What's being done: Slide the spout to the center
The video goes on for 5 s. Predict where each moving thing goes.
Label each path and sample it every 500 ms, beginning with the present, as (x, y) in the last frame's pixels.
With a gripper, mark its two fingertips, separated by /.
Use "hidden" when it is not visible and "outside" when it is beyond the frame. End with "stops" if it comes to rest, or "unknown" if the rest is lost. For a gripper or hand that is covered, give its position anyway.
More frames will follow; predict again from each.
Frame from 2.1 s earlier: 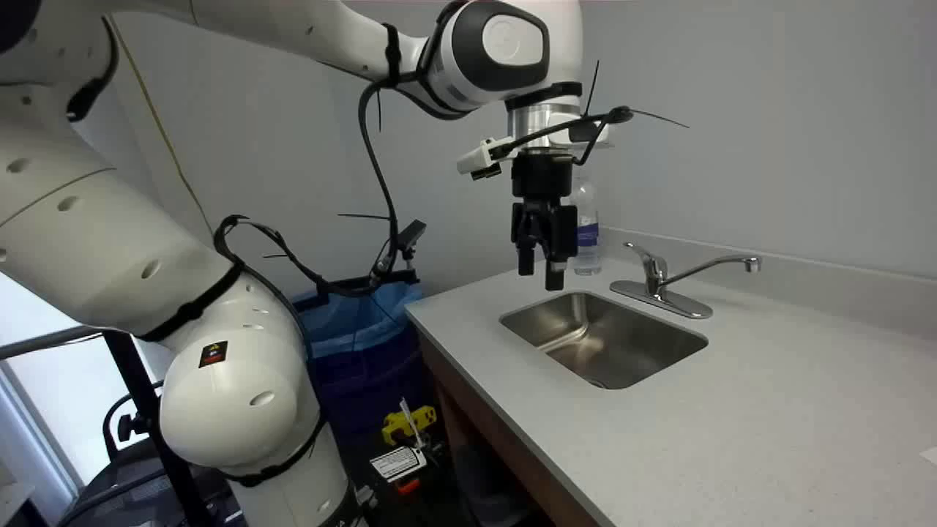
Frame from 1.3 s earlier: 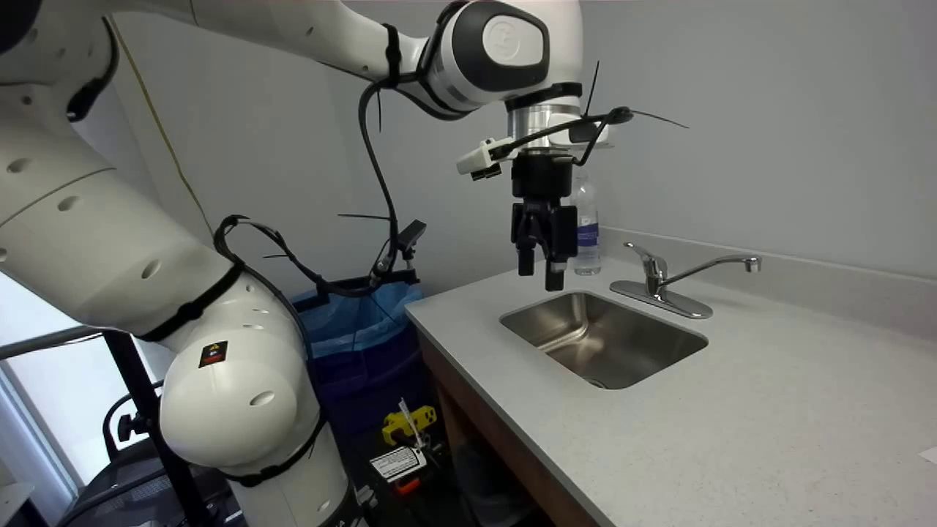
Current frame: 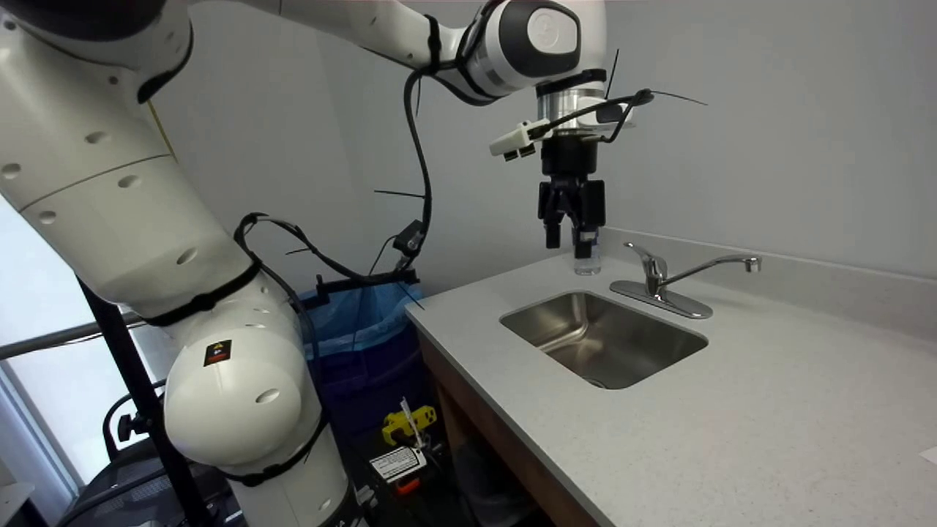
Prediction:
gripper: (583, 258)/(556, 249) (633, 236)/(601, 229) (682, 213)/(646, 206) (690, 209)/(654, 202) (690, 217)/(654, 210) (701, 238)/(669, 228) (732, 236)/(703, 224) (750, 235)/(725, 221) (748, 236)/(737, 228) (739, 256)/(738, 256) (735, 265)/(734, 265)

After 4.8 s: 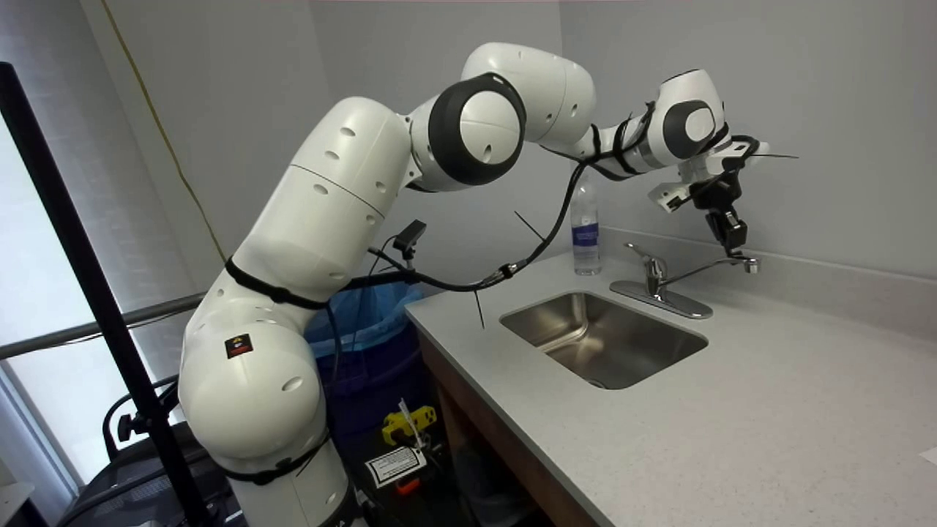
chrome faucet spout: (712, 266) (701, 271) (696, 271) (690, 272) (672, 274) (652, 274) (635, 273) (622, 271) stops
gripper: (738, 263)/(737, 263) (727, 271)/(727, 271) (726, 280)/(726, 279) (719, 282)/(719, 282) (700, 285)/(700, 285) (676, 283)/(676, 284) (654, 281)/(653, 281) (635, 278)/(635, 278) (627, 276)/(627, 276) (628, 276)/(627, 276) (640, 272)/(640, 272)

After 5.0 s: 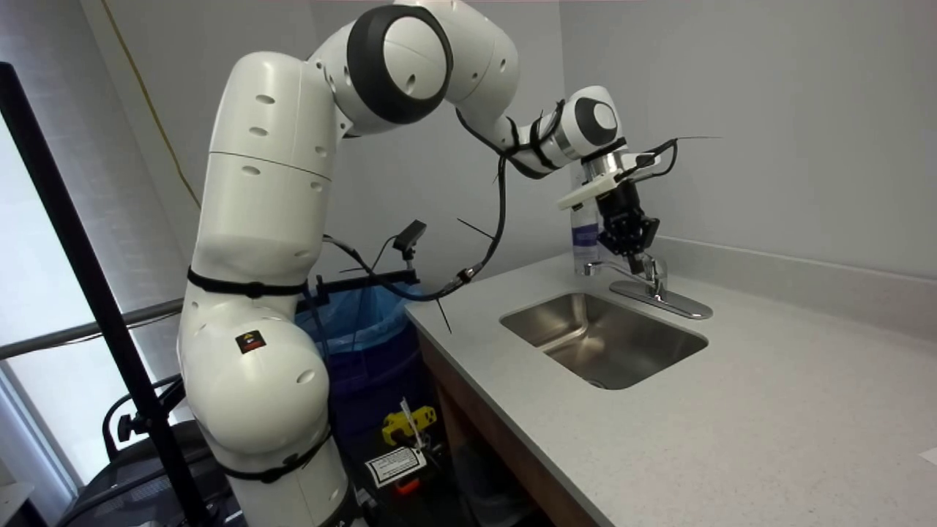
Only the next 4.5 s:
gripper: (640, 272)/(640, 272) (641, 247)/(640, 247) (617, 230)/(616, 230) (598, 234)/(596, 233) (600, 239)/(576, 236) (605, 236)/(566, 231) stops

